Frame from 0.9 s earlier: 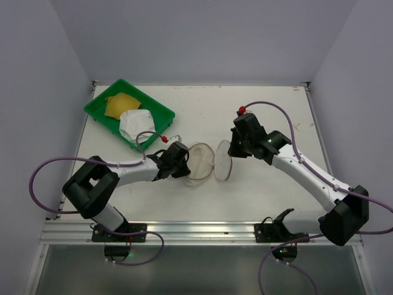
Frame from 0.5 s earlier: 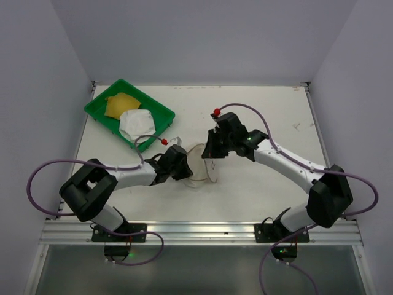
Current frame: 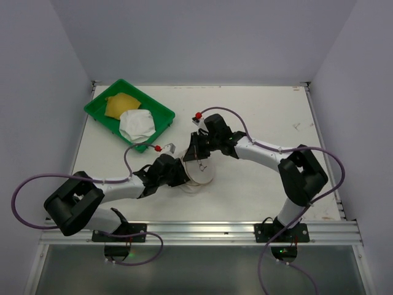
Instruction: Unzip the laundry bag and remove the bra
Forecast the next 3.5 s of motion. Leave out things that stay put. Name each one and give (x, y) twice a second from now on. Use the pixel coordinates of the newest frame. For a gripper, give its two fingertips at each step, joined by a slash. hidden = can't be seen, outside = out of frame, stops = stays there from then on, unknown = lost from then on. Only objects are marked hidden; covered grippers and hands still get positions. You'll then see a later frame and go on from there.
robot's left gripper: (187, 179)/(192, 178) (184, 178)/(191, 176) (171, 179)/(181, 176) (175, 177)/(181, 175) (170, 172)/(180, 169) (131, 148)/(152, 140) (78, 151)/(102, 140) (59, 169)/(83, 157)
robot's right gripper: (184, 160)/(184, 160) (180, 163)/(180, 163) (181, 163)/(181, 163) (182, 164)/(182, 164) (183, 159)/(192, 158) (242, 118)/(263, 122) (304, 137)/(330, 142) (315, 154)/(341, 157)

